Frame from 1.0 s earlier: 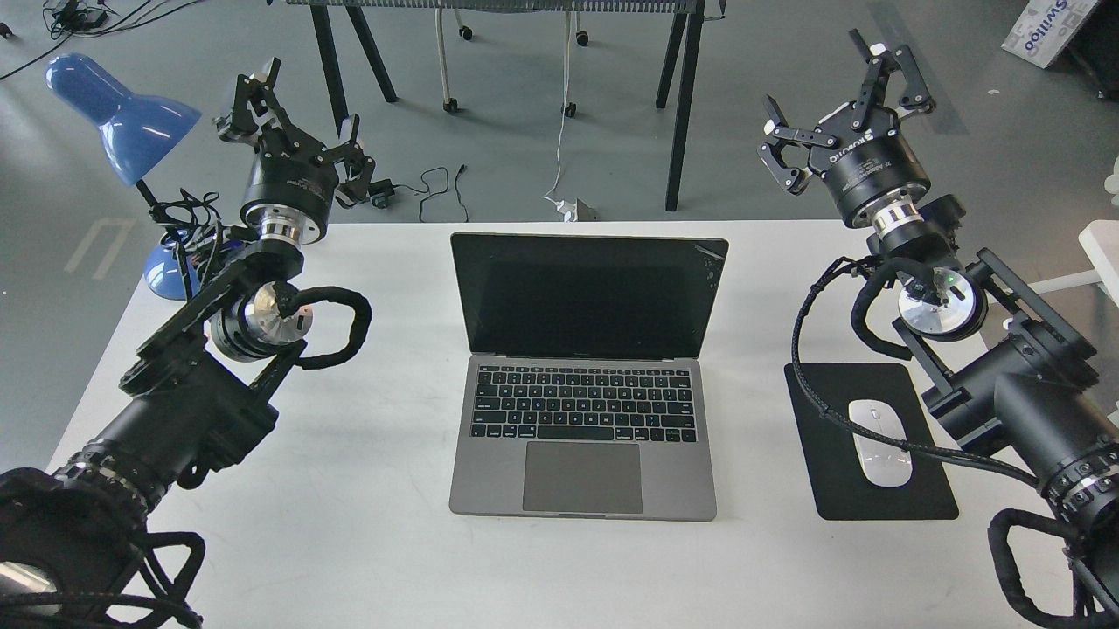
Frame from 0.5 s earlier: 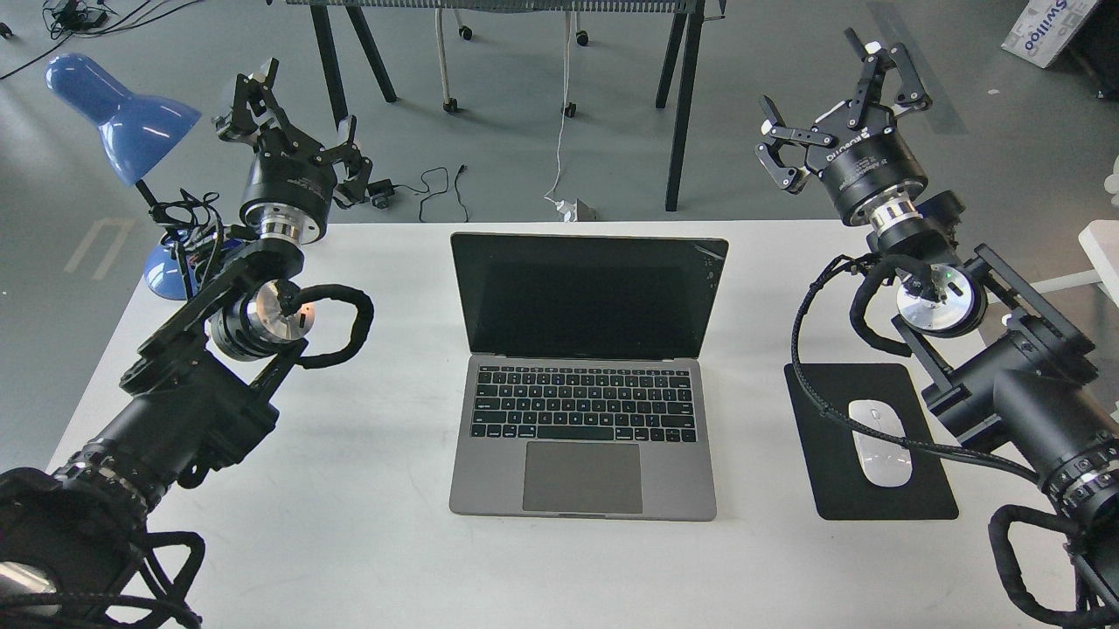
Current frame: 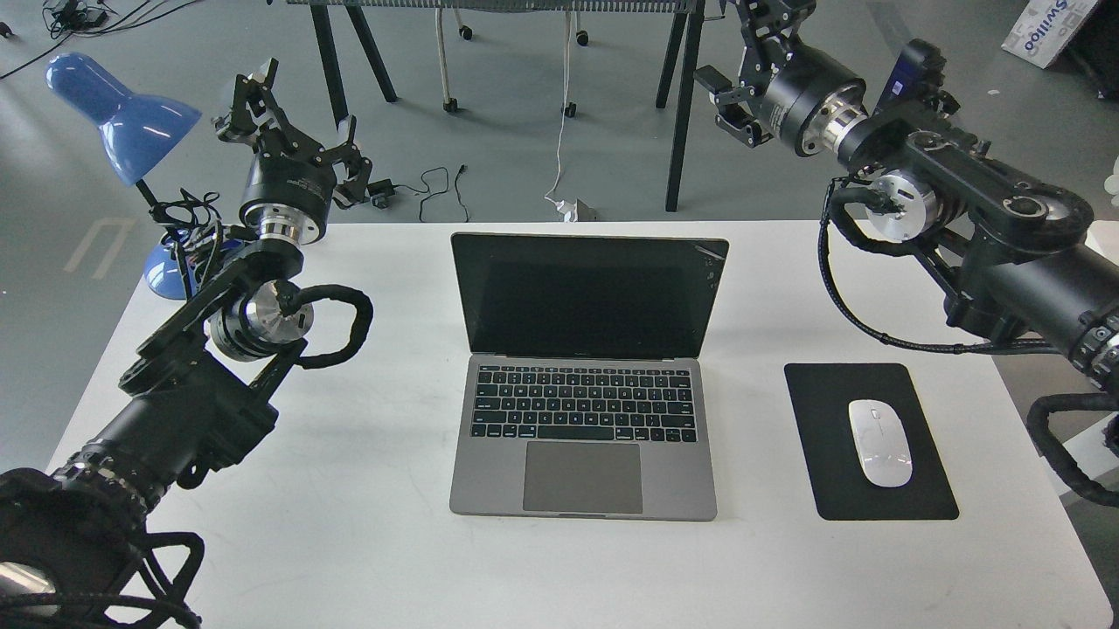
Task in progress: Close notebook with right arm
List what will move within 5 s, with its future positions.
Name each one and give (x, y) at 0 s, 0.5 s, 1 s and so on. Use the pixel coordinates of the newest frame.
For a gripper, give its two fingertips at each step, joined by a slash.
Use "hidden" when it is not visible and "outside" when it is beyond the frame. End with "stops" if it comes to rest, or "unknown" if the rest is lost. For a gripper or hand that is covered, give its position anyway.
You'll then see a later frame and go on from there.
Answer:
grey laptop: (586, 376) (586, 376) (586, 377) (586, 385) (586, 398) (586, 405) (585, 416) (584, 435) stops
robot's right gripper: outside/(700, 64) (633, 84)/(657, 144) (615, 147)/(653, 191) (576, 196)/(620, 233) (572, 241)/(615, 277) (561, 253)/(604, 289) (554, 281)/(597, 317) (545, 322)/(587, 357) (549, 381)/(591, 416) (553, 429)/(598, 459) (562, 452)/(610, 480)

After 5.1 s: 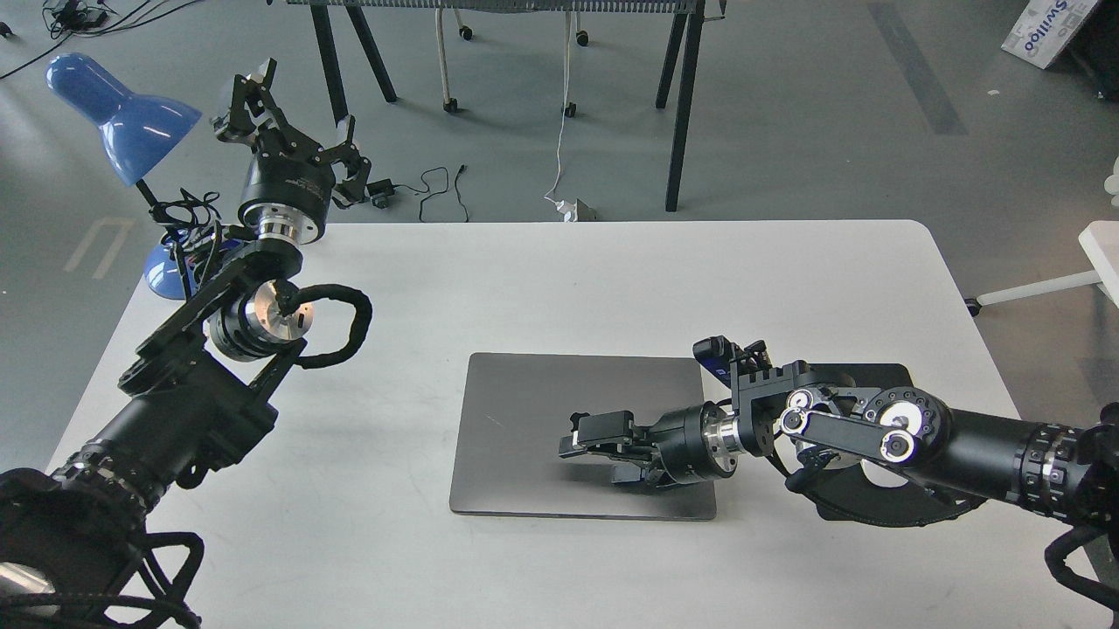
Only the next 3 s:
robot's right gripper: (562, 452)/(609, 480) (552, 309)/(590, 349) outside/(696, 77) outside/(715, 64) (829, 1)/(746, 65) (832, 6)/(747, 68) unknown

